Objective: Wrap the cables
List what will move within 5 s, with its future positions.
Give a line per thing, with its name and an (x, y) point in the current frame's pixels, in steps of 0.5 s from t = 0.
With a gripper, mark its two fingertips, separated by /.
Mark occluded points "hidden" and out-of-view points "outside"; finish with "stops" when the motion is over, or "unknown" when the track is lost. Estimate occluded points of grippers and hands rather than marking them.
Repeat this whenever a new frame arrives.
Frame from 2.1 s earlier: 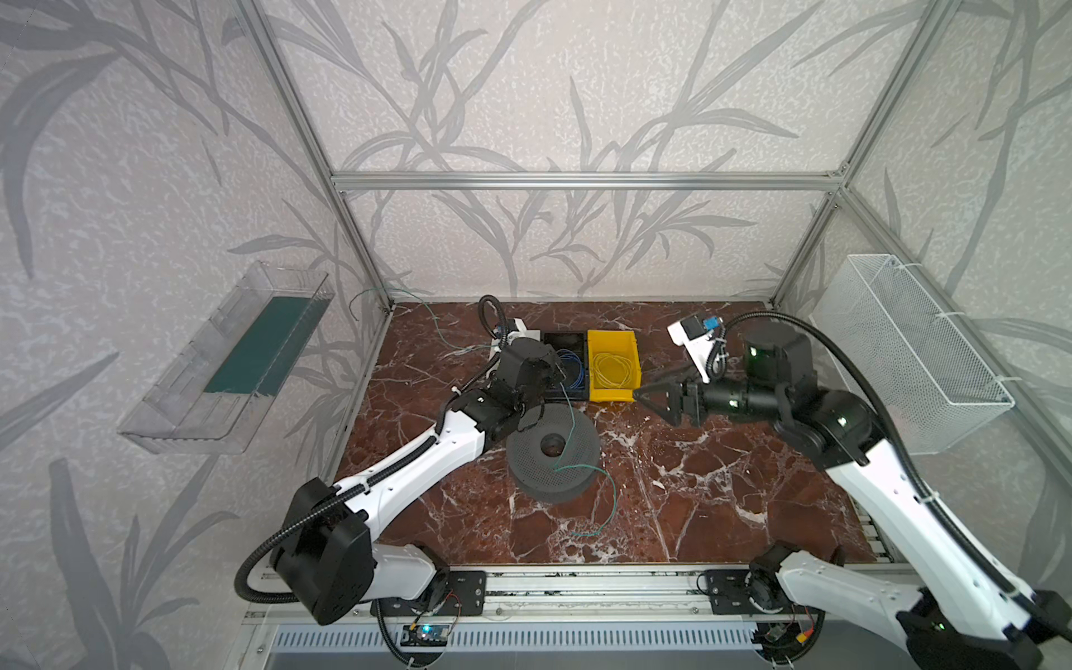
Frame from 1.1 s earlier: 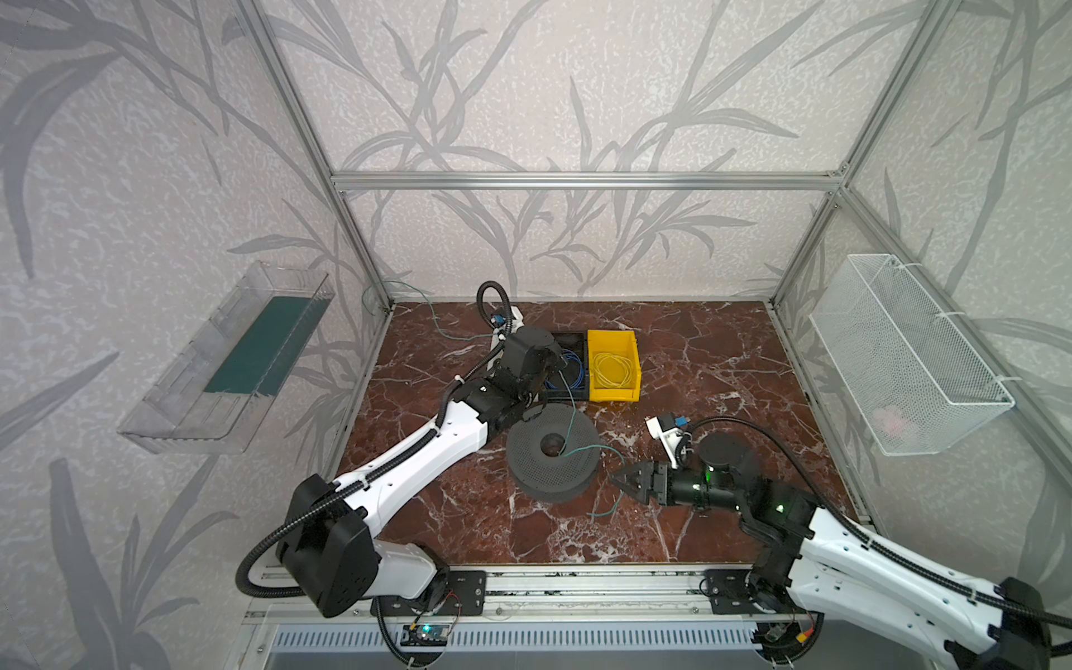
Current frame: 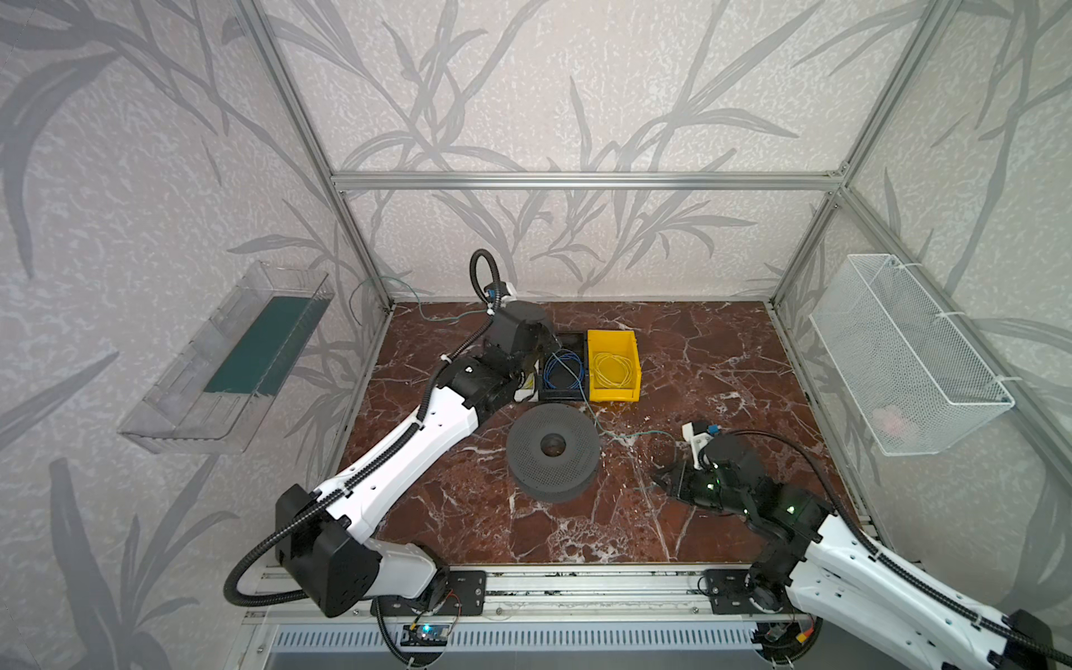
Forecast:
thin green cable: (511, 322) (501, 307) (518, 325) (535, 334) (571, 325) (582, 314) (589, 338) (596, 349) (600, 355) (606, 358) (601, 334)
robot's left gripper: (542, 322)/(542, 322) (517, 300)/(517, 300) (543, 311)/(543, 311) (557, 328)/(557, 328) (576, 316)/(576, 316) (584, 293)/(584, 293) (597, 327)/(597, 327) (600, 333)/(600, 333) (605, 343)/(605, 343) (607, 343)/(608, 343) (564, 362)/(594, 350)
robot's right gripper: (652, 475)/(653, 475) (699, 430)/(699, 430) (723, 398)/(724, 398) (708, 411)/(738, 408) (685, 418)/(719, 410) (656, 448)/(680, 435) (643, 375)/(663, 354) (619, 367)/(638, 349) (607, 374)/(619, 359) (605, 371)/(605, 370) (608, 364)/(608, 364)

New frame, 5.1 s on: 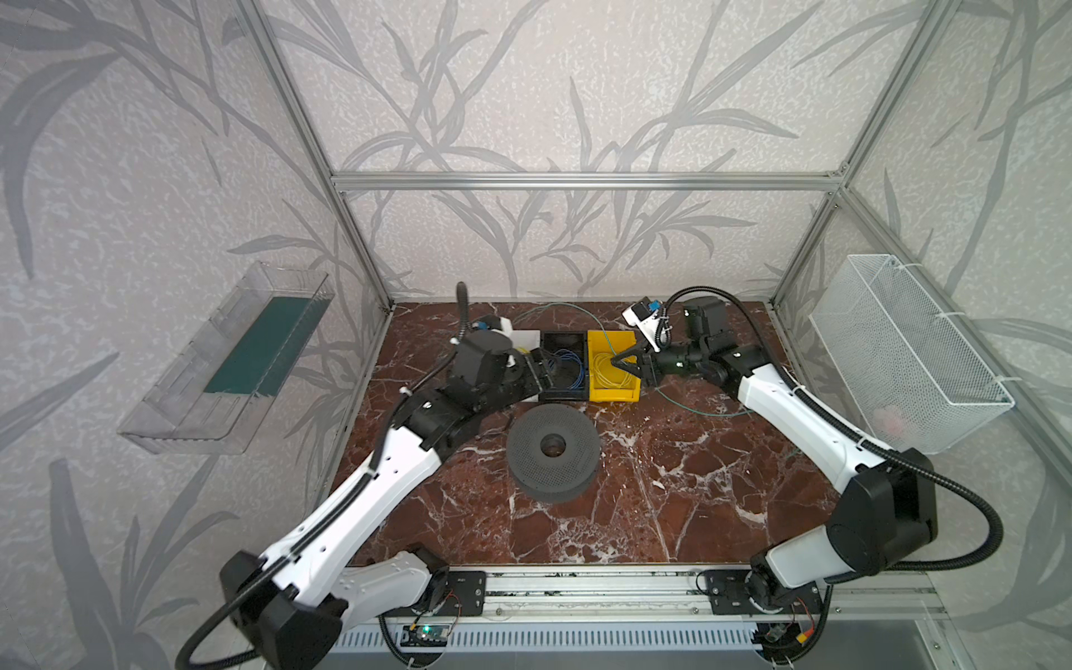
thin green cable: (600, 327) (595, 310) (606, 323) (614, 350) (621, 376) (616, 377) (611, 362) (612, 370) (617, 393) (612, 434) (606, 462)
robot's left gripper: (531, 373)/(559, 359) (463, 384)/(477, 358) (460, 350)/(464, 329) (462, 341)/(463, 319) (460, 319)/(460, 308) (452, 306)/(452, 306) (440, 288)/(440, 288) (483, 330)/(483, 330) (495, 321)/(495, 321) (529, 362)/(529, 362) (530, 373)/(531, 373)
robot's right gripper: (612, 360)/(612, 360) (618, 359)/(618, 359) (622, 371)/(622, 371) (622, 382)/(622, 382) (629, 408)/(629, 407) (633, 420)/(633, 419) (651, 390)/(652, 390) (629, 361)/(648, 345) (632, 385)/(655, 361) (588, 387)/(599, 361) (532, 419)/(538, 401)

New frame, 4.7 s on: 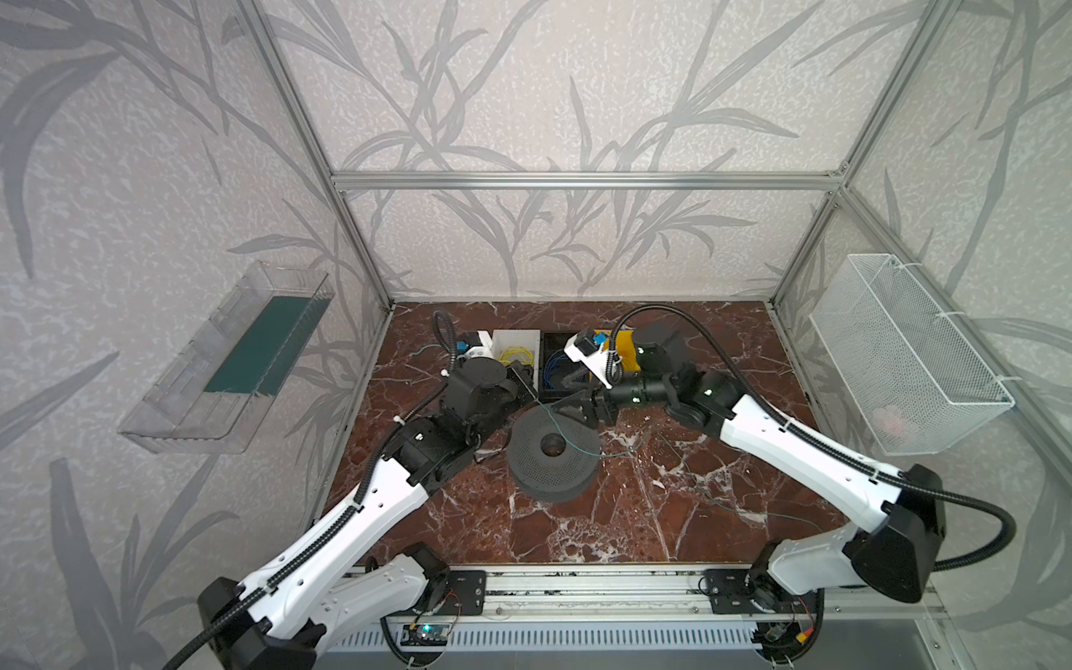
thin green cable: (606, 452) (606, 468) (606, 481) (610, 488) (610, 494) (574, 513) (563, 530) (566, 534) (569, 534) (593, 516) (595, 519)
robot's left gripper: (531, 368)/(531, 368) (532, 377)/(532, 377) (513, 391)/(542, 377) (452, 379)/(483, 366) (477, 365)/(493, 353) (495, 361)/(495, 361) (494, 386)/(494, 386) (495, 397)/(495, 397) (488, 408)/(500, 399) (448, 429)/(468, 412) (499, 454)/(512, 440)
robot's right gripper: (553, 408)/(562, 385) (527, 413)/(530, 405) (531, 417)/(531, 417) (545, 411)/(545, 411) (559, 431)/(559, 431) (567, 464)/(570, 447) (532, 428)/(537, 405) (500, 447)/(502, 442) (507, 449)/(507, 449) (554, 455)/(554, 454) (567, 441)/(567, 440)

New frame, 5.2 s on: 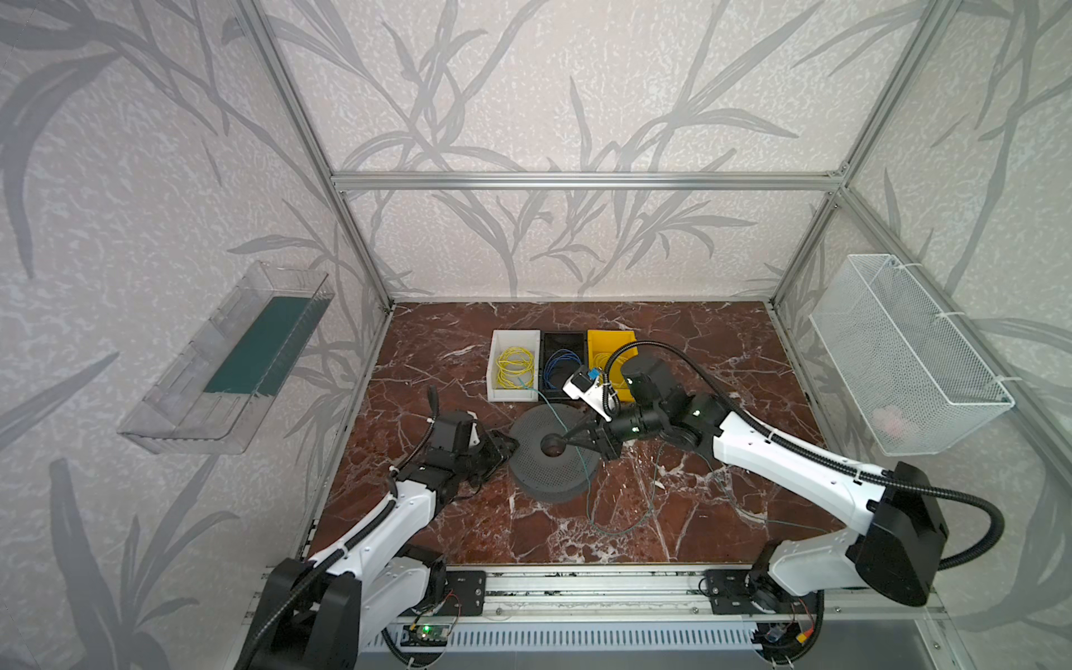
grey cable spool: (553, 452) (556, 451) (547, 436) (517, 422) (522, 433) stops
thin green cable: (596, 521) (596, 521) (594, 512) (600, 495) (613, 493) (610, 500) (592, 519) (594, 536) (604, 551) stops
robot's left gripper: (506, 457)/(519, 444) (523, 445)/(527, 440) (525, 413)/(525, 413) (524, 390)/(525, 390) (537, 402)/(537, 402) (514, 395)/(537, 386) (469, 393)/(494, 380) (490, 421)/(514, 411) (502, 421)/(524, 413) (509, 417)/(519, 415) (512, 415)/(514, 415)
robot's right gripper: (564, 439)/(565, 439) (562, 439)/(562, 439) (563, 436)/(563, 436) (595, 441)/(595, 441) (606, 451)/(606, 451) (596, 459)/(596, 459) (541, 481)/(541, 481) (532, 471)/(532, 471) (527, 468)/(527, 468) stops

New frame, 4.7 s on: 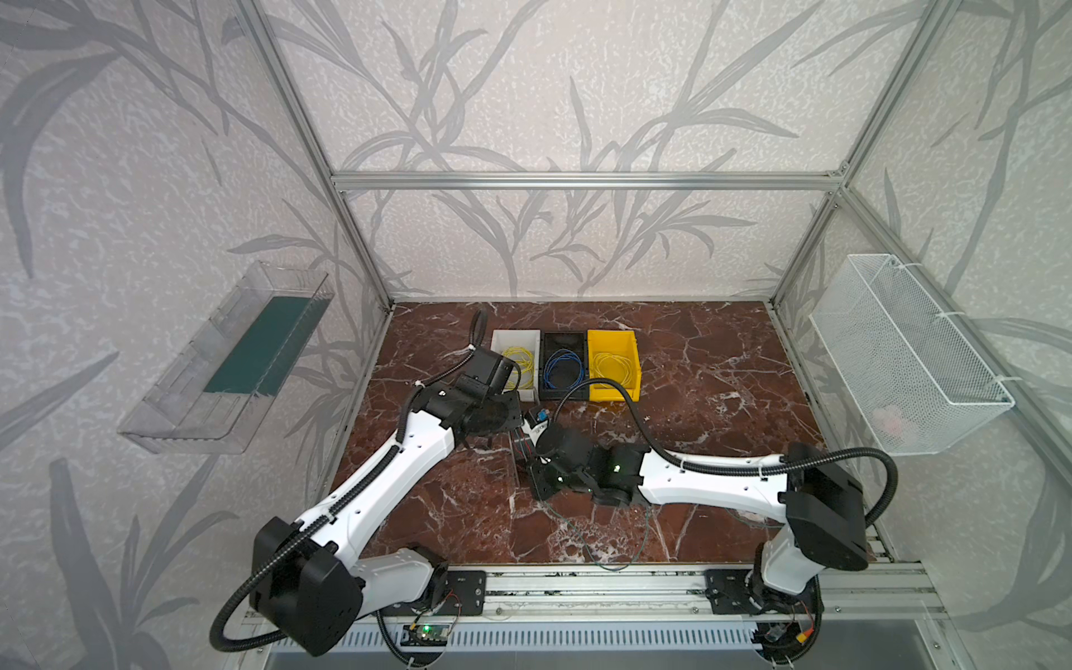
grey cable spool: (528, 439) (527, 431) (526, 420) (530, 400) (528, 387) (522, 379) (515, 373) (523, 403) (544, 430) (556, 428) (559, 408)
thin green cable: (610, 553) (599, 542) (589, 529) (586, 517) (588, 509) (598, 488) (611, 462) (631, 419) (633, 391) (637, 401) (643, 439)
robot's left gripper: (510, 417)/(518, 415) (510, 414)/(511, 414) (503, 409)/(504, 409) (507, 390)/(508, 390) (502, 383)/(502, 382) (492, 371)/(493, 370) (484, 366)/(484, 366) (486, 402)/(487, 402) (525, 436)/(525, 436) (536, 425)/(537, 425) (542, 406)/(542, 406)
robot's right gripper: (524, 469)/(524, 469) (518, 468)/(518, 468) (557, 480)/(573, 462) (576, 527)/(587, 505) (560, 545)/(571, 522) (554, 537)/(563, 522) (580, 496)/(580, 496) (623, 403)/(623, 403) (610, 364)/(610, 364) (587, 363)/(587, 363) (565, 418)/(566, 418)

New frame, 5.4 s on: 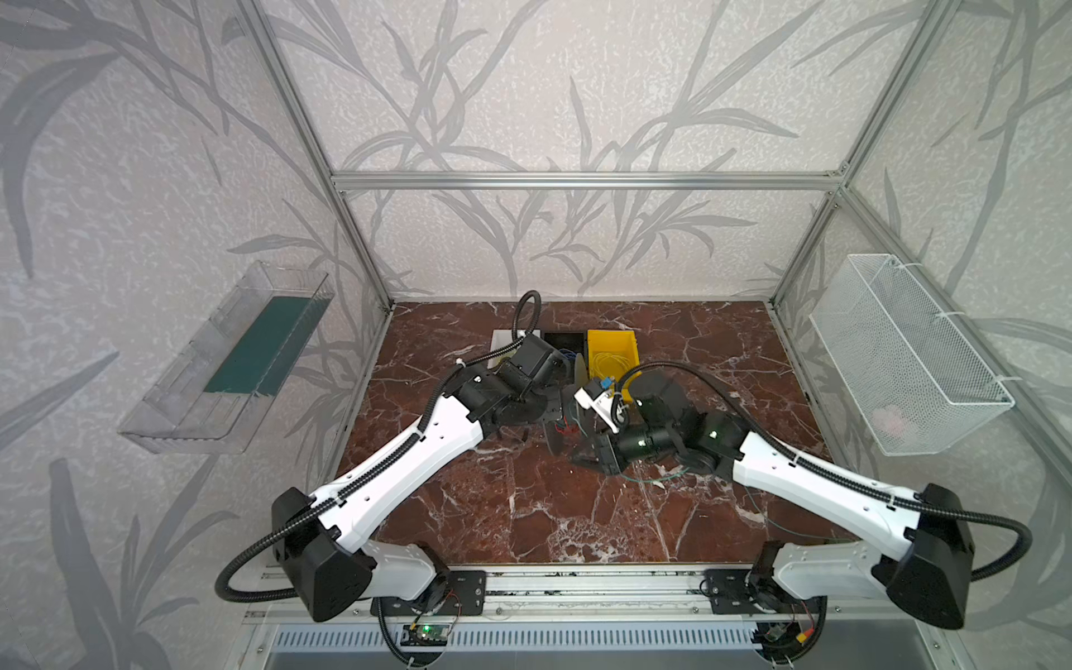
grey cable spool: (565, 400) (563, 390) (561, 380) (558, 350) (544, 357) (548, 381) (552, 404) (563, 411) (585, 392) (602, 378) (581, 399)
thin green cable: (637, 466) (635, 479) (633, 492) (620, 479) (633, 469) (645, 463) (656, 456) (655, 468) (634, 506) (615, 540) (606, 546)
robot's left gripper: (548, 404)/(549, 404) (539, 375)/(540, 375) (532, 378)/(533, 378) (527, 356)/(528, 355) (513, 360)/(513, 360) (510, 418)/(510, 418) (522, 450)/(522, 450) (545, 414)/(546, 414) (566, 393)/(567, 393) (585, 394)/(585, 394) (559, 429)/(559, 429)
robot's right gripper: (567, 461)/(569, 459) (591, 507)/(591, 507) (601, 511)/(601, 511) (611, 528)/(616, 523) (632, 509)/(632, 509) (634, 420)/(634, 420) (607, 374)/(607, 374) (570, 384)/(570, 384) (571, 461)/(571, 461) (605, 472)/(605, 472) (606, 486)/(606, 486)

